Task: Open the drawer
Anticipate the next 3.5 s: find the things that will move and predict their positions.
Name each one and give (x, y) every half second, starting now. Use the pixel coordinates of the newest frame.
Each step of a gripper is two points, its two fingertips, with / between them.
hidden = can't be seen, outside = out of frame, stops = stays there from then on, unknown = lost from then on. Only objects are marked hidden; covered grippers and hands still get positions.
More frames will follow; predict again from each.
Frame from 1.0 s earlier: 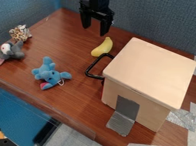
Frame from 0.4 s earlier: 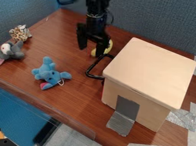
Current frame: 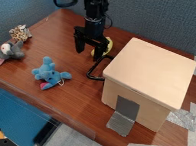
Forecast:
wooden drawer with red front and black handle: (142, 84) (142, 85) (142, 85) (140, 84) (131, 78) (121, 74) (111, 69) (104, 66)
black robot gripper: (79, 53)/(95, 61) (88, 50)/(106, 60) (85, 58)/(102, 69) (81, 67)/(93, 73) (78, 63)/(84, 66) (69, 54)/(78, 58) (59, 44)/(72, 50) (51, 37)/(67, 44)

